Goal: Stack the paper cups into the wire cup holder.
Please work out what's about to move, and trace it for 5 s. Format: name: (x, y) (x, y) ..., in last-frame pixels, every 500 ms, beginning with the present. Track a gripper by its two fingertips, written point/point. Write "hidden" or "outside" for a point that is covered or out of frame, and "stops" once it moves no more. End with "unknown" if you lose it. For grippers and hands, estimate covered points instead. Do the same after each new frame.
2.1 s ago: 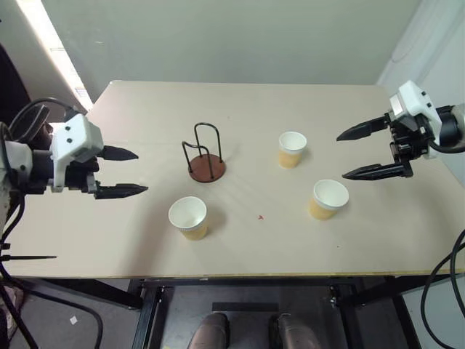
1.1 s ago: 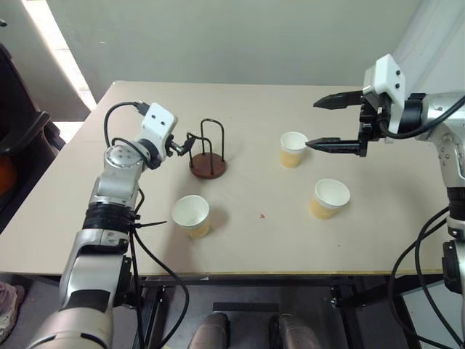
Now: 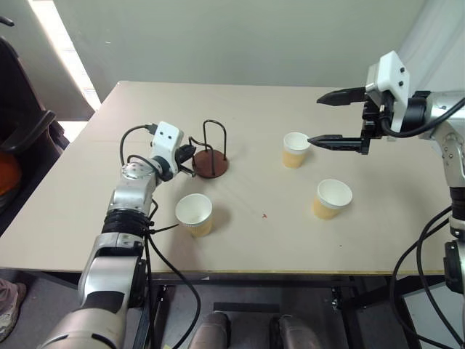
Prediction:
wire cup holder with wooden base: (206, 154) (240, 148) (275, 214) stops
yellow paper cup: (331, 199) (331, 199) (331, 199) (331, 199) (331, 199) (331, 199) (321, 196) (303, 190) (286, 184) (278, 201) (272, 213)
left gripper: (193, 146)/(196, 148) (223, 133)/(225, 138) (264, 191)/(266, 194) (263, 193)/(265, 201) (240, 185)/(240, 201) (216, 176)/(216, 202) (203, 175)/(205, 206) (197, 177)/(200, 212) (191, 178)/(196, 219) (199, 154)/(210, 189) (215, 138)/(231, 167)
right gripper: (316, 102)/(307, 140) (328, 117)/(323, 157) (325, 168)/(334, 210) (326, 169)/(335, 211) (327, 184)/(333, 215) (328, 199)/(332, 220) (322, 199)/(321, 213) (308, 193)/(305, 205) (294, 186)/(290, 198) (286, 147)/(284, 167) (285, 130)/(283, 148)

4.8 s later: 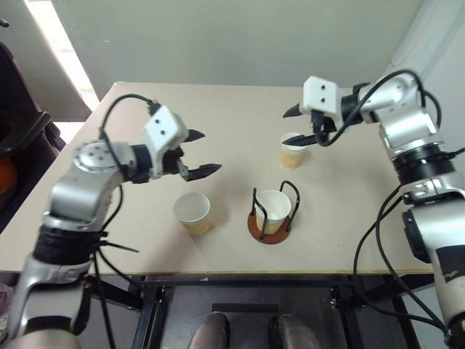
yellow paper cup: (294, 150) (295, 149) (297, 147) (299, 118) (282, 174) (279, 182) (275, 196) (271, 208) (271, 208) (271, 208) (280, 208)
yellow paper cup: (192, 216) (192, 216) (192, 216) (192, 216) (192, 216) (192, 216) (192, 216) (192, 216) (192, 216) (187, 210) (204, 179)
left gripper: (205, 135)/(222, 166) (223, 140)/(239, 167) (216, 140)/(232, 168) (201, 135)/(215, 171) (193, 173)/(197, 213) (193, 174)/(198, 214) (182, 165)/(189, 203) (174, 155)/(179, 192) (195, 180)/(194, 209) (192, 189)/(195, 194) (207, 155)/(210, 161)
right gripper: (283, 116)/(281, 142) (289, 144)/(286, 154) (293, 147)/(290, 154) (306, 119)/(298, 130) (292, 177)/(287, 190) (285, 187)/(282, 198) (278, 174)/(287, 196) (263, 147)/(275, 182) (255, 162)/(264, 198) (264, 158)/(271, 193) (311, 164)/(315, 199)

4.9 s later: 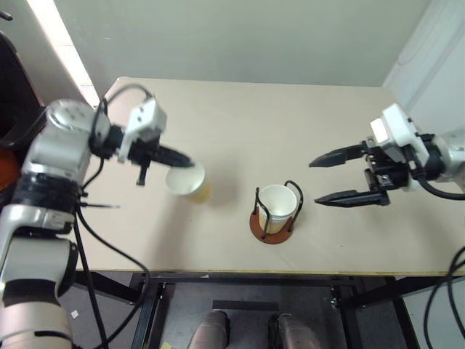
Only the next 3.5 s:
yellow paper cup: (189, 182) (265, 166) (270, 183) (275, 190) (283, 199) (285, 205) (280, 204) (275, 204)
left gripper: (191, 160)/(194, 165) (272, 136)/(275, 144) (280, 157)/(281, 164) (286, 165)/(287, 172) (291, 160)/(286, 176) (218, 171)/(216, 194) (110, 185)/(118, 207) (127, 182)/(135, 204)
right gripper: (309, 166)/(314, 201) (319, 159)/(318, 193) (323, 164)/(320, 197) (325, 166)/(321, 198) (325, 165)/(320, 197) (328, 168)/(327, 197) (361, 145)/(360, 171) (344, 161)/(345, 188)

